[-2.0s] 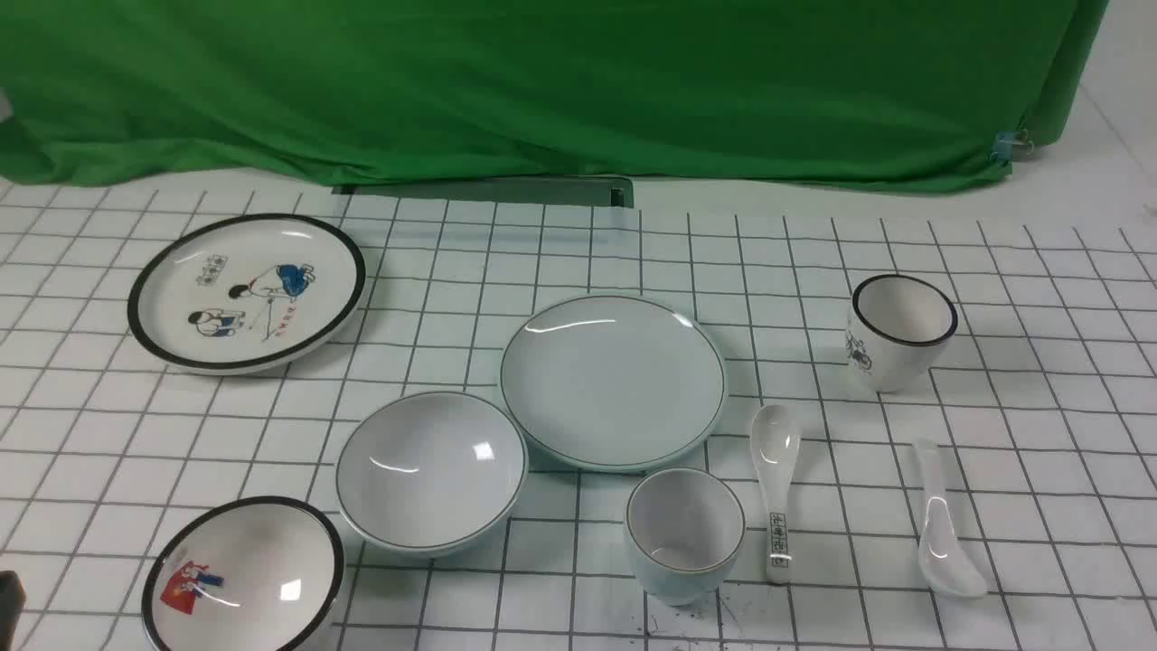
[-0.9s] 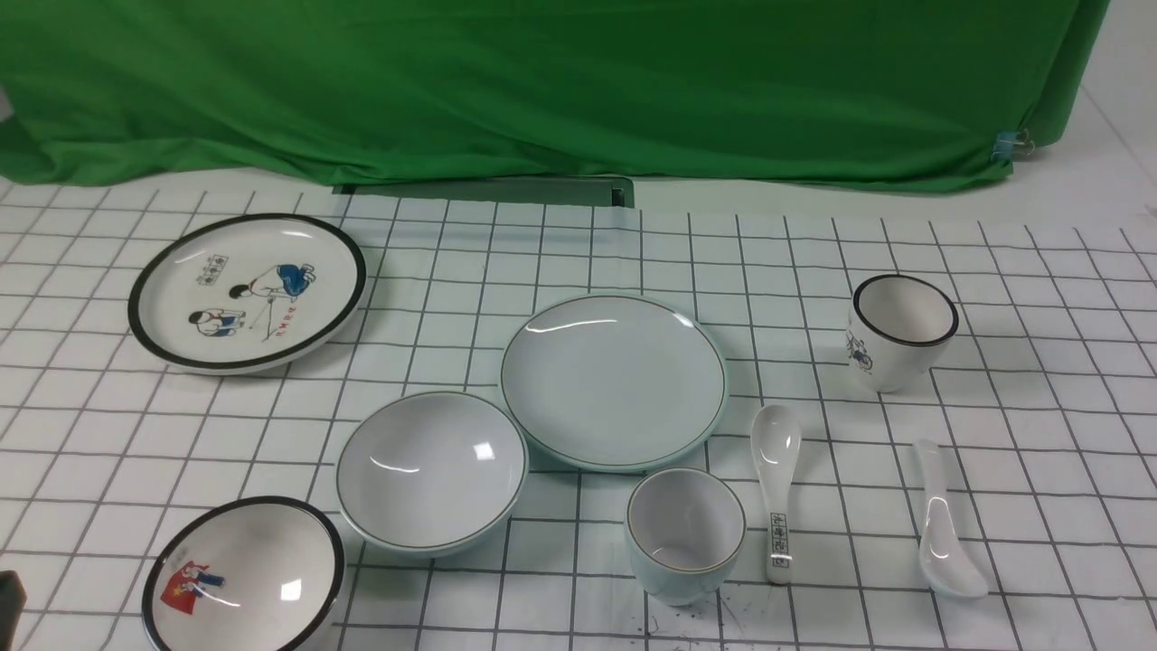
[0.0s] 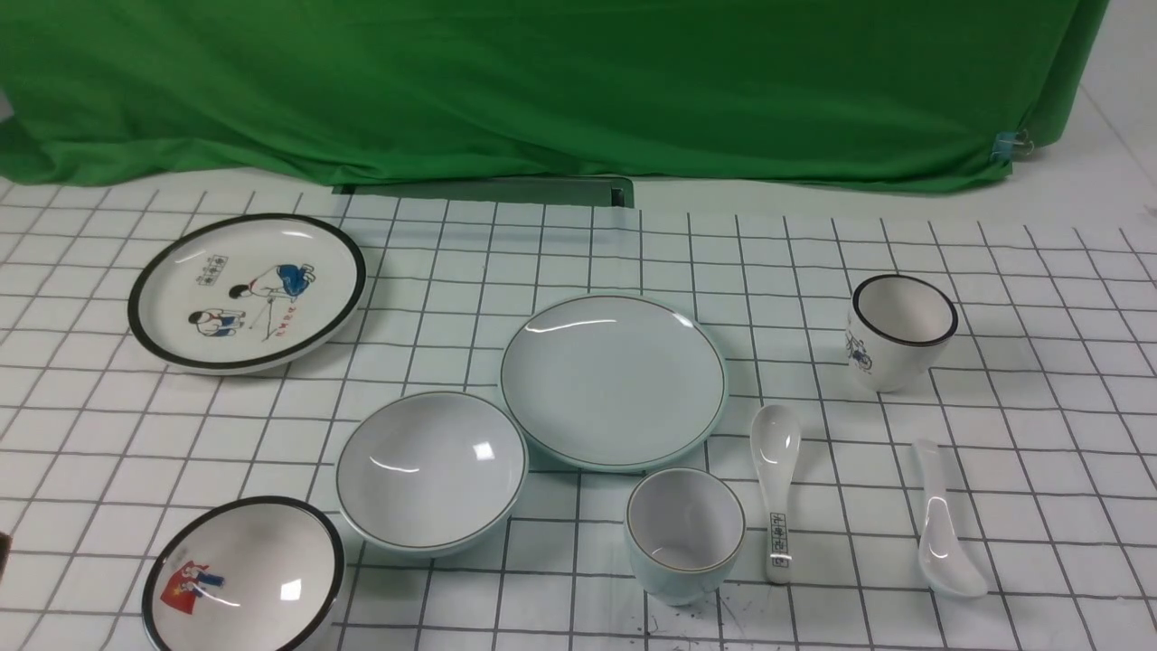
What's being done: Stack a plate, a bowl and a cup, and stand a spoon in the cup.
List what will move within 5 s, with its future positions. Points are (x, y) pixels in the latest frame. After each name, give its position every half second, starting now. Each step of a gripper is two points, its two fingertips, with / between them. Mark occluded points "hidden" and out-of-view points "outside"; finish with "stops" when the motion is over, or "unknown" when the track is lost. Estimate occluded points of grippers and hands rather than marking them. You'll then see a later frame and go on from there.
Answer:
pale blue bowl: (432, 474) (432, 474) (432, 474) (430, 474) (429, 474) (440, 452) (511, 359) (616, 343) (612, 356) (609, 367) (609, 367)
robot's left gripper: outside outside outside (127, 387)/(133, 390) (305, 425)/(341, 440) (363, 454)/(405, 465) (457, 273)/(460, 274) (549, 327)/(552, 327) (541, 322)/(556, 325) (427, 57)/(475, 74) (341, 282)/(341, 282)
robot's right gripper: outside outside outside (1097, 416)/(1099, 415) (919, 449)/(920, 448) (904, 419)/(905, 417) (909, 417)/(910, 415) (928, 403)/(929, 401) (920, 402)/(930, 391) (780, 455)/(828, 399) (685, 515)/(724, 459)

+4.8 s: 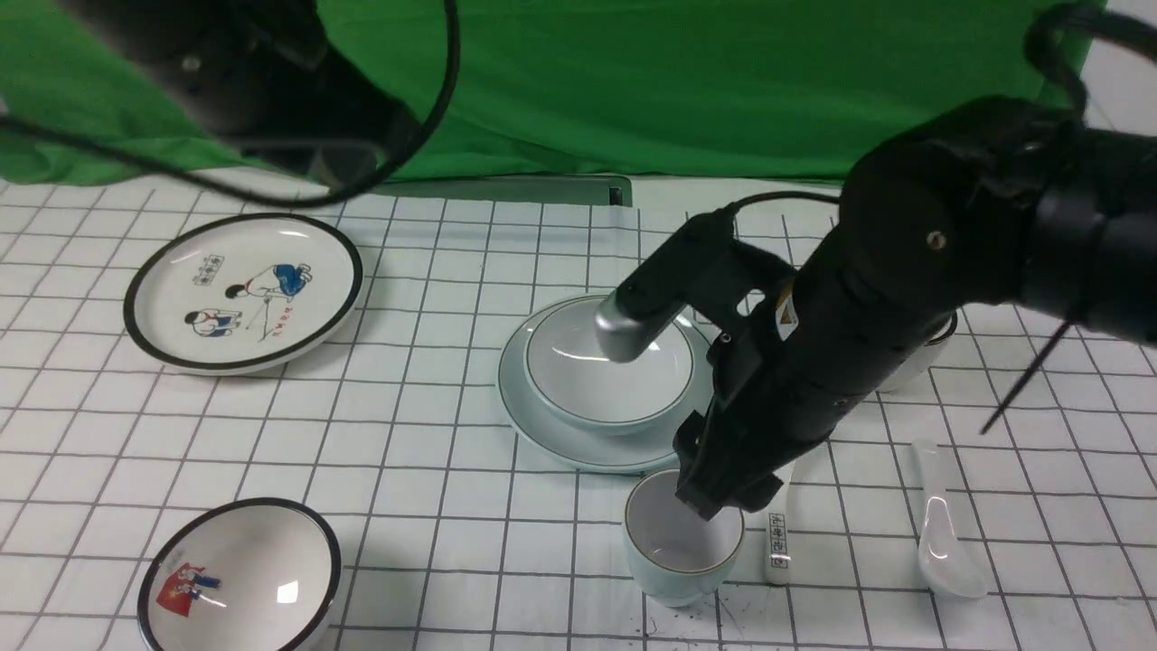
pale blue cup: (685, 535) (682, 535) (642, 280) (628, 311) (614, 341) stops
plain white spoon: (944, 524) (944, 524) (944, 524) (944, 524) (944, 524) (944, 524) (944, 524) (944, 524) (942, 524) (780, 334) (639, 184)
robot's left gripper: (356, 175)/(357, 175) (337, 420)/(337, 420) (335, 434)/(336, 434) (336, 433)/(336, 433) (340, 418)/(340, 418) (340, 415)/(341, 415) (342, 415)/(344, 416) (342, 415)/(344, 416) (342, 415)/(344, 416) (347, 402)/(348, 402) (324, 322)/(325, 323)
robot's right gripper: (690, 491)/(732, 434) (695, 503)/(708, 483) (668, 247)/(676, 240) (639, 315)/(646, 310) (641, 291)/(692, 251) (853, 338)/(923, 279) (950, 443)/(1031, 419) (889, 488)/(963, 475) (899, 490)/(940, 483) (868, 337)/(889, 329) (603, 128)/(625, 119)

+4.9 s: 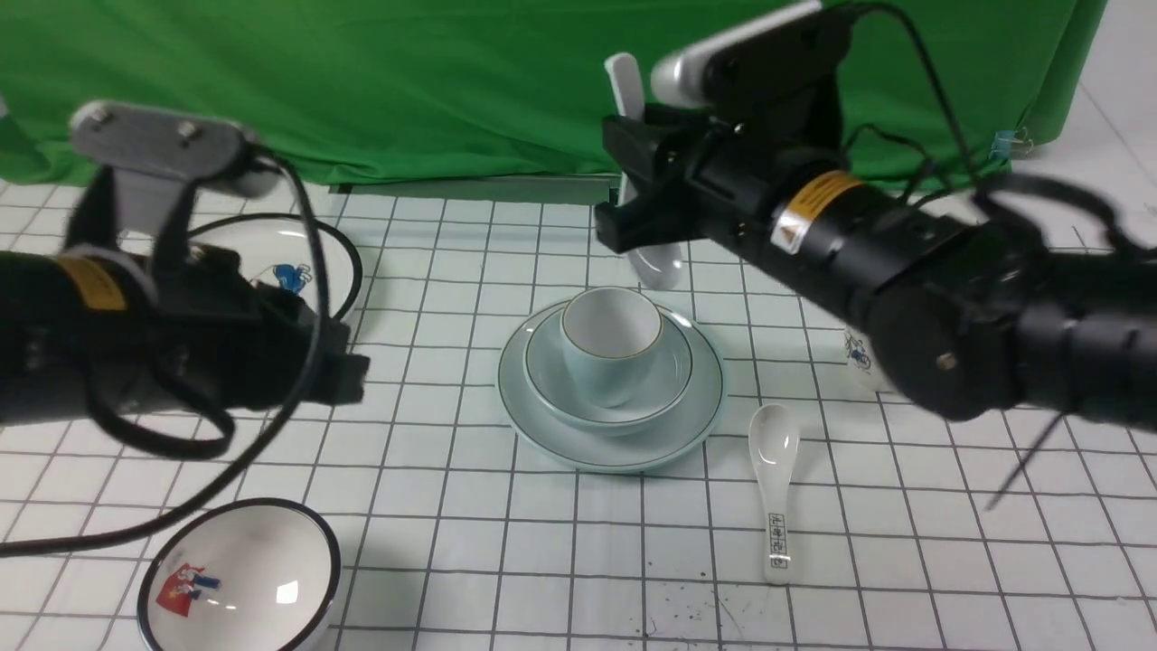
plain white spoon: (644, 175) (612, 243) (600, 283) (598, 297) stops
robot's left gripper: (337, 344)/(338, 344) (301, 288)/(303, 288) (264, 349)/(265, 349) (25, 485)/(26, 486) outside outside outside outside outside outside outside
robot's right gripper: (617, 131)/(640, 121) (575, 215)/(594, 206) (575, 196)/(614, 177) outside outside outside outside outside outside stops

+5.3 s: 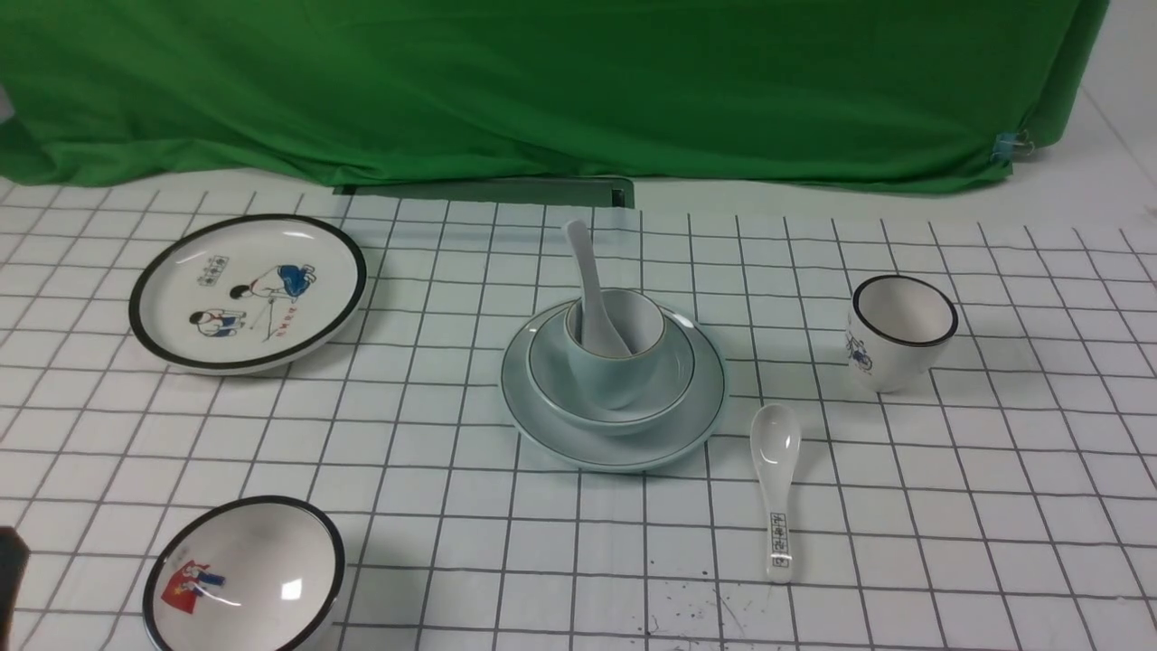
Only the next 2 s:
robot's left gripper: outside (31, 593)/(33, 593) stops

